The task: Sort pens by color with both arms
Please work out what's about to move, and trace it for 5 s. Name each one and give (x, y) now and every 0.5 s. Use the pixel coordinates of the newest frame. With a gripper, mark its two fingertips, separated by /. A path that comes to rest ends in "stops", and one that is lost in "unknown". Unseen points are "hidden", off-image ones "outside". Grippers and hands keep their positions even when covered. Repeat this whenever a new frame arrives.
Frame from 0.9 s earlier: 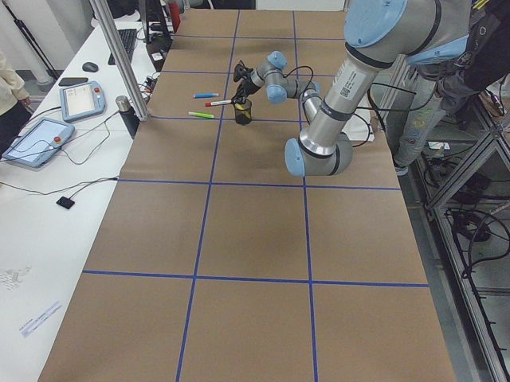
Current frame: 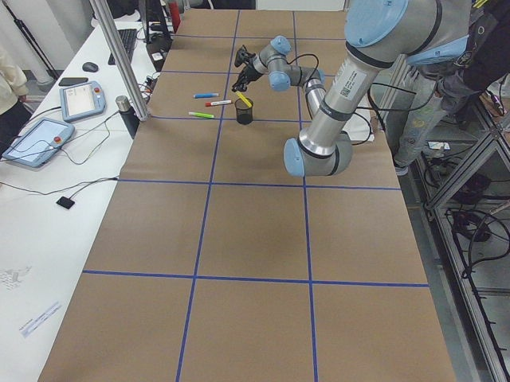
yellow highlighter pen: (243, 99) (237, 99) (232, 100) (224, 102) (216, 104) (210, 108) (208, 110) (207, 111) (206, 113) (205, 116) (204, 119)
robot's left gripper: (232, 91)/(233, 88) (224, 85)/(225, 82) (218, 94)/(219, 91) (215, 98)/(215, 96) (202, 102)/(203, 100) (195, 107)/(195, 104) (192, 106)/(192, 104) (190, 106)/(190, 104) (194, 112)/(194, 110) (194, 114)/(193, 111) (191, 114)/(192, 103)
robot's right gripper: (223, 5)/(229, 0) (227, 5)/(232, 0) (229, 4)/outside (229, 4)/outside (229, 4)/outside (228, 5)/outside (228, 5)/outside (230, 7)/(234, 1) (234, 10)/(236, 4) stops

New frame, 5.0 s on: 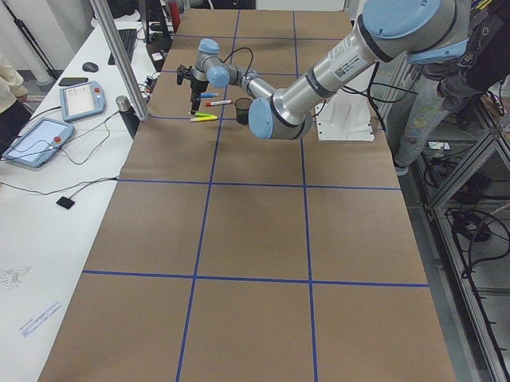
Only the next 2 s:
robot's left gripper: (192, 115)/(192, 103) (178, 113)/(180, 101) (158, 132)/(162, 117) (134, 181)/(142, 162) (134, 228)/(145, 205)
robot's right gripper: (234, 10)/(236, 4) (235, 10)/(237, 4) (236, 10)/(238, 4) (240, 8)/(242, 2) (248, 9)/(250, 2)

